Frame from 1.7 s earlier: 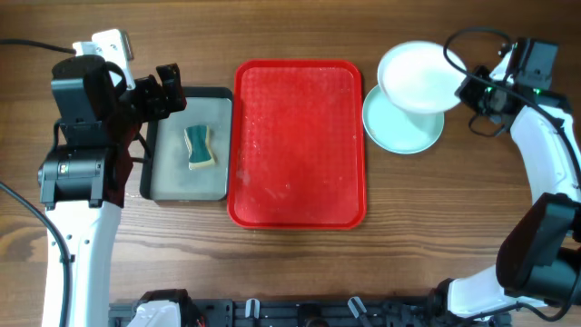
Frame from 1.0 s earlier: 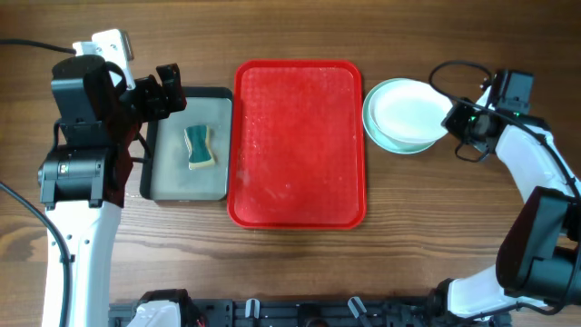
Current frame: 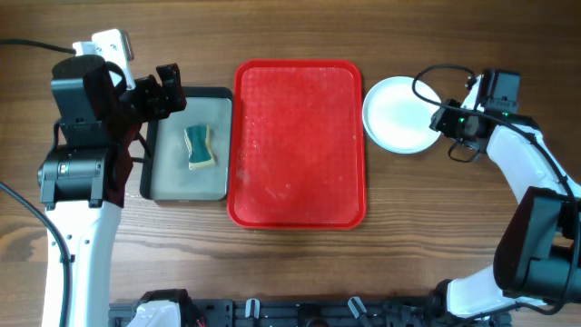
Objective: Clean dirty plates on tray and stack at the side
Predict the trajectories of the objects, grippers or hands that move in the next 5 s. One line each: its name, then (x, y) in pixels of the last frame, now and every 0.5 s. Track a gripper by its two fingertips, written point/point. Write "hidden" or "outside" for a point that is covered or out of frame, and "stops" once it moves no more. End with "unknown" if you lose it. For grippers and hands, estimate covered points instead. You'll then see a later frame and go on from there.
robot's right gripper: (433, 117)/(452, 126) (393, 115)/(414, 117) (339, 128)/(373, 123) (342, 117)/(375, 132) (344, 99)/(376, 113) (371, 54)/(418, 43) (437, 135)/(514, 96) (407, 179)/(476, 151) (405, 169)/(465, 151) (393, 179)/(442, 159) (392, 179)/(441, 159)

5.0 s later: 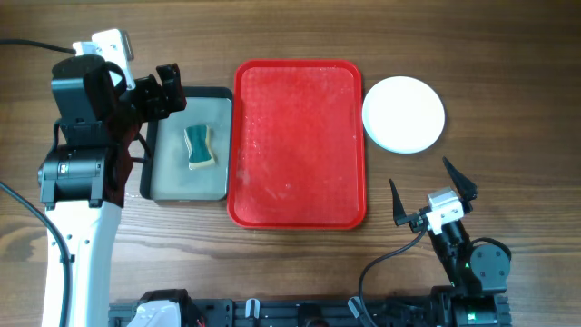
robot's left gripper: (122, 78)/(176, 69) (122, 78)/(176, 69) (123, 79)/(176, 70) (102, 116)/(162, 107) (116, 193)/(173, 187) (123, 184)/(177, 179) (120, 158)/(177, 161) (139, 159)/(186, 161) (159, 174)/(199, 170) stops

